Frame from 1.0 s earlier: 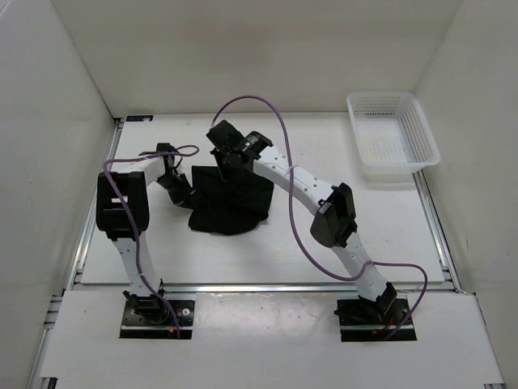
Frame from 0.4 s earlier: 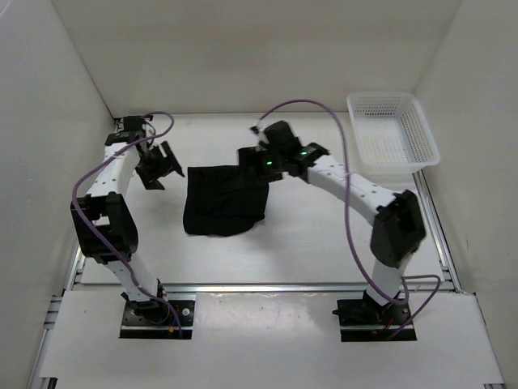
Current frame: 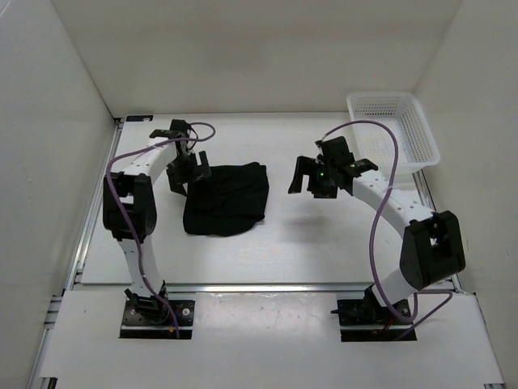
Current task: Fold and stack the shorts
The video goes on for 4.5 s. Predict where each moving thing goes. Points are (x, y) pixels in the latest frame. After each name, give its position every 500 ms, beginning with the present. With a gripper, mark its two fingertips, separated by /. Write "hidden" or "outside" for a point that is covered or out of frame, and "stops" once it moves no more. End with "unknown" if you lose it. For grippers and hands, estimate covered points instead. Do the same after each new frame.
black shorts: (226, 199) (226, 199) (225, 199) (210, 194) (198, 202) (198, 204) (205, 207) (229, 207) (240, 206) (241, 201)
robot's left gripper: (187, 194)/(210, 187) (195, 197)/(214, 192) (209, 196)/(210, 196) (190, 175)/(191, 174) (176, 204)/(177, 203) (165, 221)/(179, 211) (168, 223)/(183, 213) (196, 215)/(219, 206) (203, 220)/(215, 216) (189, 197)/(212, 191)
robot's right gripper: (289, 191)/(313, 195) (297, 189)/(320, 194) (295, 191)/(319, 196) (288, 190)/(311, 195) (260, 189)/(282, 191) (220, 205)/(238, 205) (240, 211)/(240, 211) (263, 203)/(287, 208) (278, 193)/(304, 198) (317, 179)/(344, 188)

